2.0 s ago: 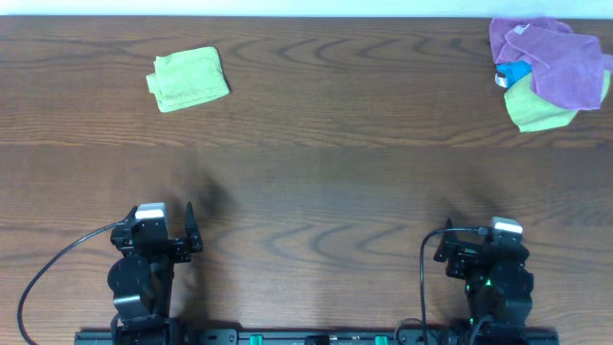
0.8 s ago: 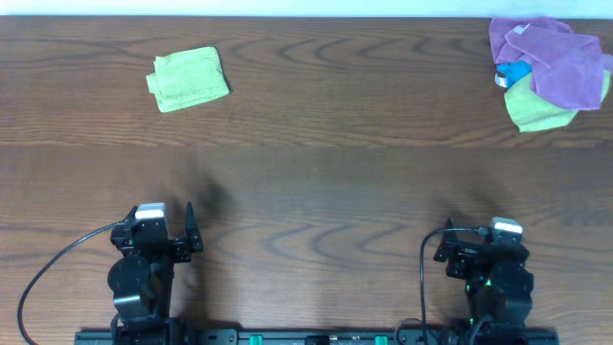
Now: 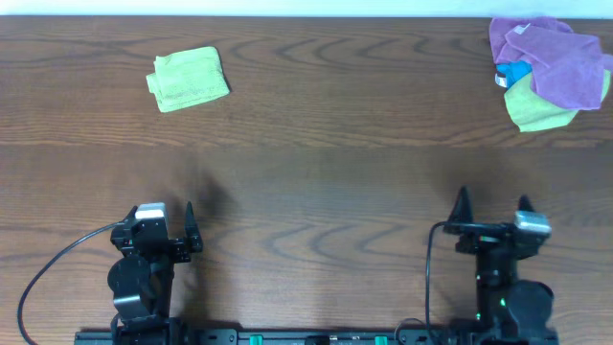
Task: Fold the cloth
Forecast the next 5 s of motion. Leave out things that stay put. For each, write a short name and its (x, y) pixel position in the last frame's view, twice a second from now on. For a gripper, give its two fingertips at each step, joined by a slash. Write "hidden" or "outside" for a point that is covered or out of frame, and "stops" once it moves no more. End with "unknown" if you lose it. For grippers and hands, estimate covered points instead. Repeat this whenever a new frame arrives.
purple cloth: (557, 65) (557, 65) (557, 65) (557, 65) (557, 64) (551, 60) (543, 56) (519, 45) (450, 48) (408, 113) (477, 205)
robot's right gripper: (466, 185)/(522, 193) (479, 133)/(530, 146) (534, 72)/(579, 96) (587, 56)/outside (552, 51)/(577, 74) (541, 47)/(541, 47) (555, 18)/(555, 18) outside (497, 14)/(497, 14) (460, 83)/(460, 83) (474, 167)/(474, 167)

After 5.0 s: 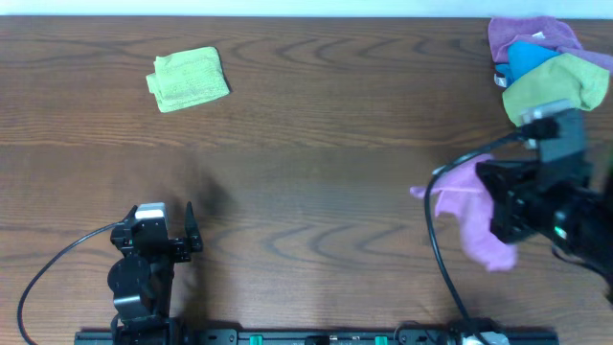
purple cloth: (477, 205) (363, 136) (359, 134) (354, 131) stops
robot's right gripper: (474, 167)/(474, 167) (371, 121)/(408, 113) (382, 151)/(429, 141) (373, 138)/(417, 129) (384, 163)/(406, 163) (387, 150)/(414, 150) (398, 136)/(420, 142) (392, 141)/(407, 146) (391, 139)/(402, 144) (385, 131)/(400, 137) (385, 131)/(399, 137)

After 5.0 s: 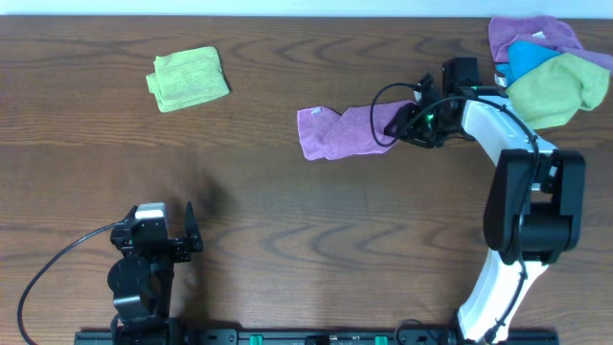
purple cloth: (354, 131) (354, 132) (352, 128) (352, 132) (352, 155) (350, 179) (362, 205) stops
robot's left gripper: (138, 204)/(188, 203) (138, 204)/(188, 203) (138, 204)/(188, 203) (138, 204)/(188, 203) (138, 204)/(188, 203) (138, 204)/(188, 203) (138, 204)/(188, 203) (138, 204)/(188, 203) (138, 204)/(188, 203) (143, 204)/(192, 203) (183, 195)/(220, 199)
robot's right gripper: (385, 131)/(399, 137) (389, 138)/(389, 138) (397, 115)/(397, 115) (395, 135)/(395, 135) (366, 142)/(366, 142) (388, 215)/(403, 212) (372, 190)/(388, 186) (343, 170)/(343, 170) (334, 177)/(334, 177) (368, 173)/(368, 173) (421, 220)/(421, 220)

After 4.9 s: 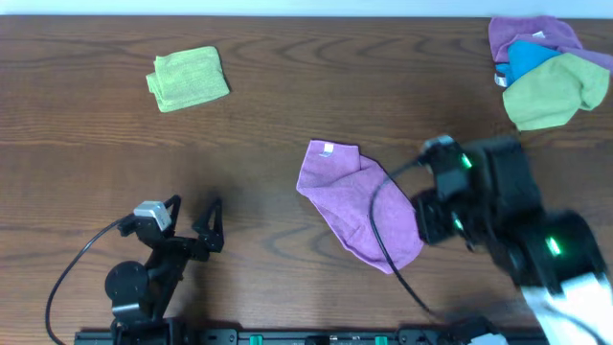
purple cloth: (362, 205) (362, 205) (362, 205) (362, 205) (362, 205) (362, 205) (362, 205) (362, 205) (362, 205) (361, 204) (336, 179)
robot's left gripper: (179, 195)/(218, 199) (200, 202)/(231, 208) (228, 211)/(255, 226) (271, 181)/(299, 200) (299, 130)/(328, 147) (314, 135)/(337, 150) (316, 162)/(317, 162) (327, 163)/(328, 163) (328, 152)/(329, 152) (324, 155)/(324, 155) (289, 134)/(290, 134)
robot's right gripper: (414, 204)/(414, 204) (426, 252)/(427, 252) (397, 246)/(444, 234) (414, 239)/(466, 229) (431, 219)/(488, 214) (434, 209)/(492, 208) (432, 209)/(491, 207) stops

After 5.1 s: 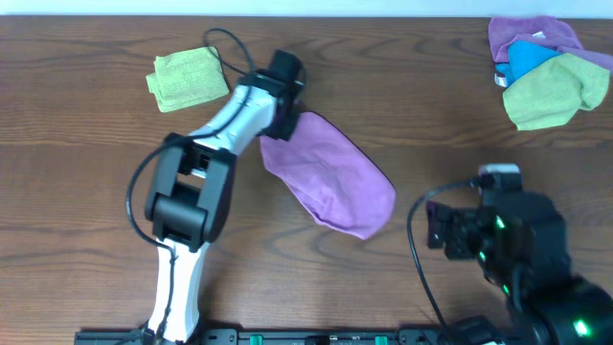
purple cloth: (329, 172) (312, 163) (312, 163) (312, 163) (312, 163) (313, 161) (314, 161) (316, 162) (325, 166) stops
robot's left gripper: (276, 129)/(277, 130) (260, 127)/(261, 127) (260, 127)/(261, 127) (260, 127)/(261, 127) (260, 127)/(261, 127) (262, 124)/(262, 124) (264, 124)/(265, 124) (265, 124)/(265, 124) (263, 113)/(264, 113) (267, 118)/(267, 118) (271, 118)/(272, 118)
robot's right gripper: (428, 204)/(479, 203) (380, 178)/(380, 178) (344, 209)/(344, 209) (335, 233)/(353, 225) (338, 225)/(354, 206) (340, 243)/(353, 221) (344, 244)/(353, 226) (349, 224)/(354, 215) (371, 219)/(371, 219) (357, 226)/(357, 226) (355, 226)/(355, 226)

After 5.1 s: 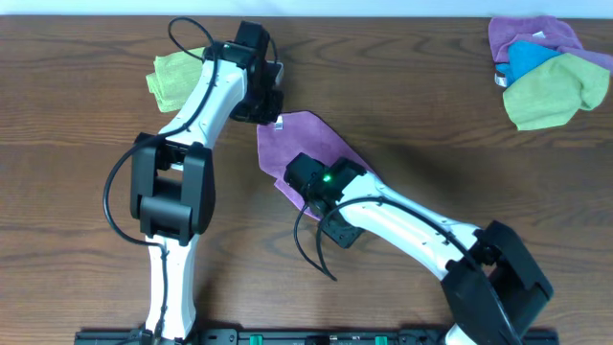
robot's right gripper: (356, 225)/(356, 225) (360, 220)/(360, 220) (360, 219)/(360, 219) (362, 223)/(362, 223) (388, 244)/(388, 244) (372, 237)/(399, 215) (364, 173)/(364, 173) (332, 177)/(332, 177) (321, 194)/(321, 194) (322, 200)/(322, 200) (305, 215)/(305, 215)

